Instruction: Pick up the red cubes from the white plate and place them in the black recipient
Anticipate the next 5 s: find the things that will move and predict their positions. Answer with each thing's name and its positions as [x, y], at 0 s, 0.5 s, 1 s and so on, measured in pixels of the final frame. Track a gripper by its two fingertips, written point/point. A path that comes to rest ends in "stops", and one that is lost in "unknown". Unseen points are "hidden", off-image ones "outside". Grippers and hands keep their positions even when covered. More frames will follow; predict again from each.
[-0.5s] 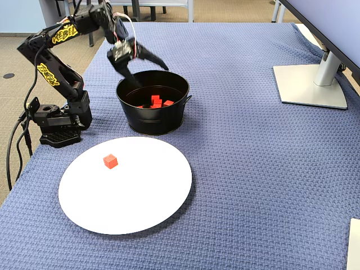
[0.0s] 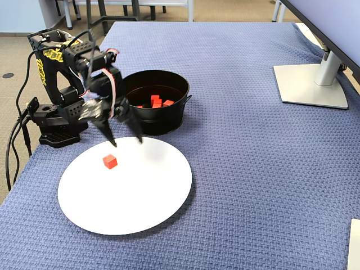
small red cube: [110, 161] [110, 161] [110, 161] [110, 161] [110, 161] [119, 143] [130, 119] [141, 96] hidden hidden hidden
gripper: [119, 149]/[134, 147] [107, 156]/[123, 161] [105, 155]/[114, 166] [106, 154]/[117, 163] [106, 156]/[117, 162] [101, 160]/[108, 163] [100, 153]/[102, 154] [135, 101]/[136, 101] [140, 91]/[159, 83] [118, 120]/[125, 118] [112, 134]/[115, 133]

